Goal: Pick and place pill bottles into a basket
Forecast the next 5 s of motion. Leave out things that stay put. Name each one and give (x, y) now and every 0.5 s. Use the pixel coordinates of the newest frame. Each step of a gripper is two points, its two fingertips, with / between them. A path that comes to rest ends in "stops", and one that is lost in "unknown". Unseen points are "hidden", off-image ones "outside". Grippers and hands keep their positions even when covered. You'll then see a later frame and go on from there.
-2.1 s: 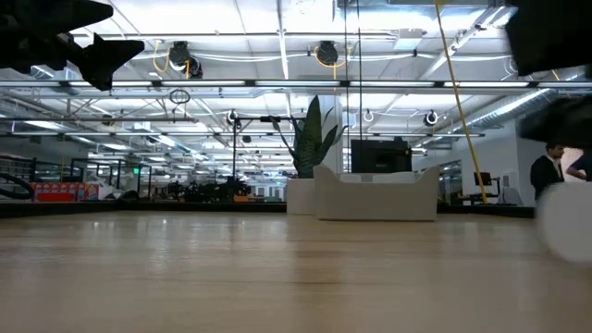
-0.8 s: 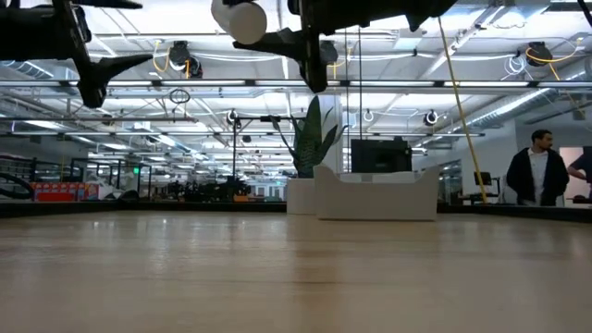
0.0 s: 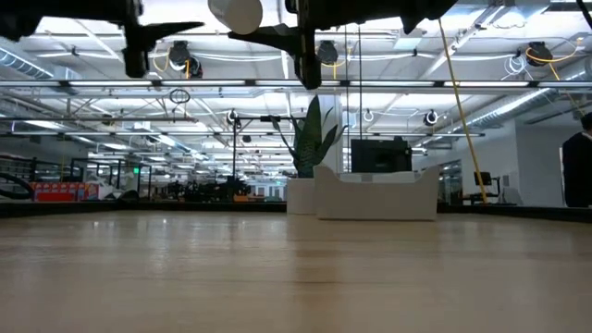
white pill bottle: (235, 9) (235, 7) (235, 6) (236, 7) (236, 5) (237, 2) hidden (248, 16) (249, 32) (259, 41) (300, 55)
robot's left gripper: (205, 22)/outside (237, 24)/outside (239, 24)/outside (240, 23)/outside (239, 24)/outside (239, 21)/outside outside (248, 28)/outside (251, 46)/(252, 20) (254, 52)/(256, 28) (300, 51)/(305, 29)
robot's right gripper: outside/(244, 9) outside/(244, 7) outside/(244, 5) outside/(244, 5) outside/(245, 6) outside/(246, 5) outside outside outside/(443, 30) (493, 4)/(464, 46) (488, 10)/(462, 43)

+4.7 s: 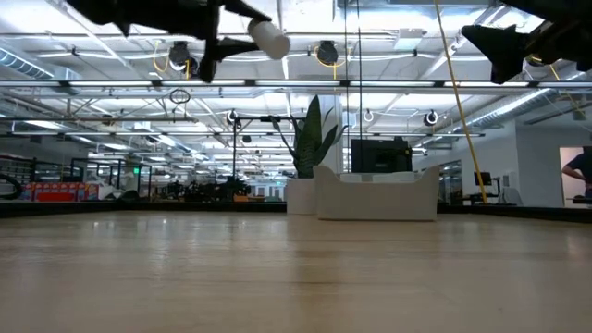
white pill bottle: (268, 38) (328, 71) (346, 100) (359, 129) (365, 150) (364, 163) (363, 175) (363, 182) hidden hidden hidden
robot's left gripper: (267, 46)/(271, 23) (326, 73)/(334, 52) (354, 105)/(367, 88) (352, 126)/(366, 115) (359, 138)/(375, 129) (357, 152)/(373, 145) (357, 169)/(374, 164) (358, 172)/(376, 167) (358, 172)/(378, 165) (361, 170)/(380, 161) (352, 99)/(364, 85)
robot's right gripper: outside/(466, 34) (486, 13)/(462, 46) (486, 16)/(462, 50) (486, 17)/(462, 50) (486, 19)/(462, 52) (486, 22)/(462, 54) (485, 23)/(462, 55) (485, 23)/(462, 56) (485, 24)/(461, 56) (485, 23)/(461, 55) (486, 16)/(462, 50)

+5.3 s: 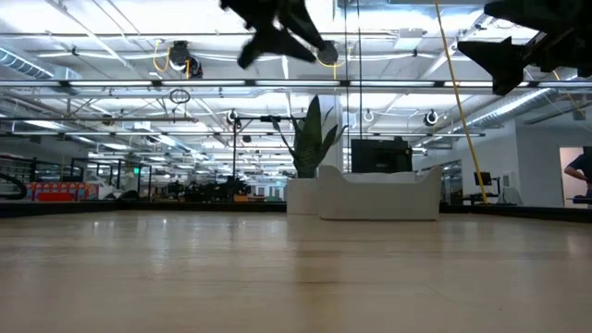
robot's left gripper: (320, 63)/(328, 53) (269, 18)/(276, 6) (198, 15)/outside outside outside outside outside outside outside outside (69, 107)/(58, 92)
robot's right gripper: (486, 13)/(462, 47) (510, 28)/(475, 62) (515, 35)/(480, 68) stops

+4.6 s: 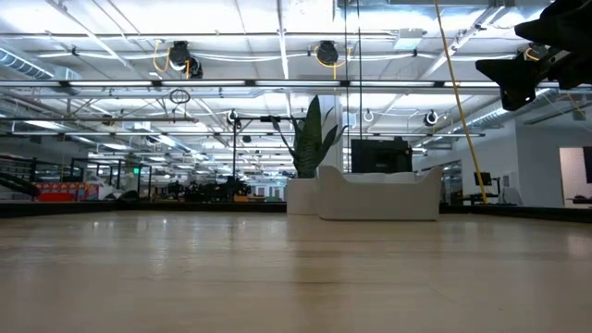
white pill bottle: hidden hidden (229, 70) (302, 63) (335, 100) (331, 145) (331, 166) hidden hidden hidden hidden
robot's left gripper: outside (94, 98)/(87, 80) (225, 59)/(231, 38) (296, 52)/(304, 34) (326, 89)/(336, 76) (322, 135)/(332, 129) (321, 153)/(331, 150) (333, 167)/(343, 164) (334, 172)/(344, 169) (334, 172)/(347, 167) (330, 162)/(342, 157)

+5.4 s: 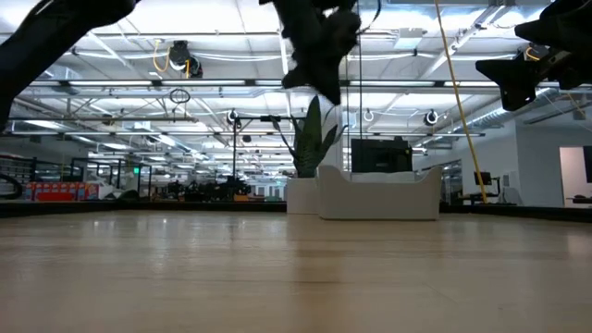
robot's left gripper: (336, 106)/(338, 105) (390, 12)/(390, 12) (388, 20)/(389, 19) (245, 81)/(246, 79) (187, 72)/(186, 69) (139, 72)/(133, 67) (131, 75)/(125, 70) stops

